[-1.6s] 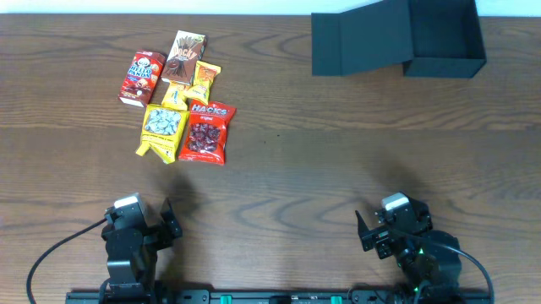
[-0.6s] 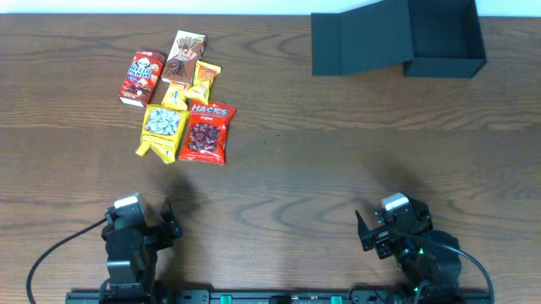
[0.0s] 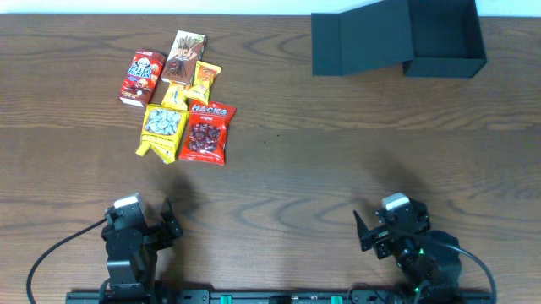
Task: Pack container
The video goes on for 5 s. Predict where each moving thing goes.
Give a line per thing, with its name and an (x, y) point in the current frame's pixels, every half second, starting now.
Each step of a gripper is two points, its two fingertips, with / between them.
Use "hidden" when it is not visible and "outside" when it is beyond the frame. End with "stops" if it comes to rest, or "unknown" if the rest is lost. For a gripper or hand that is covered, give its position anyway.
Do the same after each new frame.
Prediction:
dark green box with hinged lid: (401, 41) (401, 41) (401, 41) (401, 41) (401, 41) (400, 42) (389, 53) (361, 74) (340, 88) (337, 96) (332, 91)
robot's right gripper: (357, 213)/(398, 195) (364, 187)/(386, 197) (402, 137)/(432, 155) (420, 55)/(464, 62) (428, 50)/(470, 52) (434, 51)/(472, 60) (429, 64)/(463, 73) (392, 82)/(410, 83) (392, 88)/(392, 88) (393, 101)/(393, 101) (381, 104)/(381, 104)

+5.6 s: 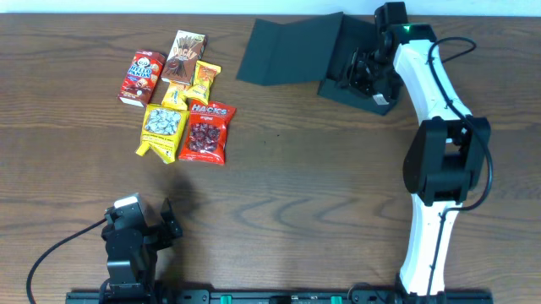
dark green box with hinged lid: (325, 61) (320, 63) (320, 63) (320, 63) (320, 63) (320, 63) (314, 76) (308, 90) (302, 103) (307, 110) (305, 105)
robot's right gripper: (338, 85)/(338, 87) (330, 73)/(340, 104) (336, 57)/(359, 81) (359, 68)/(390, 49) (351, 100)/(373, 83) (353, 101)/(363, 95) (327, 120)/(333, 117) (279, 141)/(286, 139) (262, 138)/(267, 140) (262, 130)/(262, 130) (262, 129)/(266, 130)

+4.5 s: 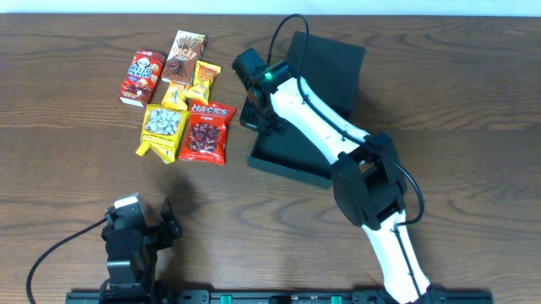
dark green box with hinged lid: (307, 110) (305, 105) (304, 100) stops
robot's left gripper: (129, 203)/(170, 195) (129, 203)/(170, 195) (129, 203)/(170, 195) (129, 203)/(170, 195) (159, 206)/(187, 192) (163, 179)/(188, 171) (154, 150)/(187, 139) (137, 120)/(178, 116) (142, 123)/(181, 122) (146, 125)/(183, 125) (152, 129)/(185, 129)
robot's right gripper: (262, 130)/(262, 130) (262, 129)/(266, 130) (241, 125)/(281, 120) (242, 73)/(288, 58) (260, 78)/(303, 54) (325, 33)/(374, 18) outside outside outside stops

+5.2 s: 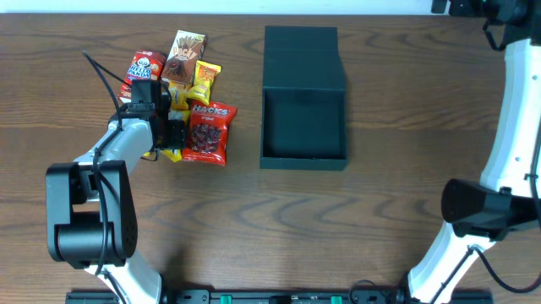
yellow candy bag: (167, 133) (167, 110) (193, 88) (252, 87) (291, 111) (287, 136) (287, 136) (287, 136) (287, 136) (283, 135) (280, 134)
robot's left gripper: (154, 129)/(182, 129) (156, 104)/(180, 103) (170, 91)/(189, 92) (256, 70)/(276, 73) (292, 109)/(310, 108) (278, 113)/(317, 113) (169, 67)/(211, 52) (150, 67)/(192, 50) stops
robot's right gripper: outside outside outside outside outside outside/(509, 7) (401, 45)/(412, 46) (307, 117)/(307, 117) (308, 149)/(308, 149) (296, 155)/(296, 155) (301, 136)/(301, 136)

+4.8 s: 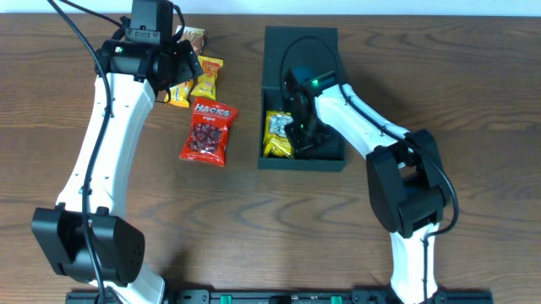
red Hacks candy bag: (209, 131) (209, 131) (209, 131) (209, 131) (209, 131) (209, 131) (211, 120) (259, 111) (314, 106) (325, 108) (322, 116)
robot's left gripper: (151, 68)/(194, 53) (151, 69)/(194, 54) (163, 114)/(202, 105) (193, 117)/(231, 118) (200, 125)/(236, 127) (205, 127)/(228, 129) (212, 122)/(220, 123) (254, 84)/(261, 85) (317, 101)/(321, 101) (339, 111)/(342, 112) (330, 120)/(333, 120)
robot's right gripper: (305, 150)/(305, 150) (299, 130)/(299, 130) (295, 70)/(322, 60) (342, 43)/(387, 35) (342, 44)/(387, 36) (342, 44)/(387, 36) (342, 44)/(387, 36) (382, 35)/(430, 32) (431, 34)/(481, 41) (433, 40)/(482, 48) (432, 48)/(480, 58)

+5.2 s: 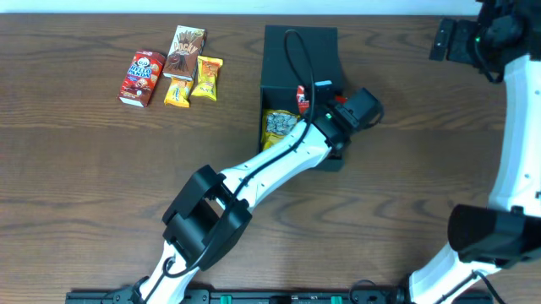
red Hacks candy bag: (321, 122) (319, 130) (319, 130) (319, 130) (318, 131) (317, 131) stops
robot's left gripper: (327, 123)/(331, 122) (314, 132)/(346, 130) (279, 91)/(322, 87) (151, 64)/(187, 39) (131, 61)/(168, 37) stops
robot's right gripper: (438, 44)/(488, 55) (442, 42)/(494, 53) (467, 43)/(492, 50) (353, 95)/(353, 95) (304, 136)/(304, 136) (313, 122)/(313, 122) (322, 132)/(322, 132) (325, 137)/(325, 137) (326, 135)/(326, 135) (320, 148)/(320, 148) (323, 144)/(323, 144)

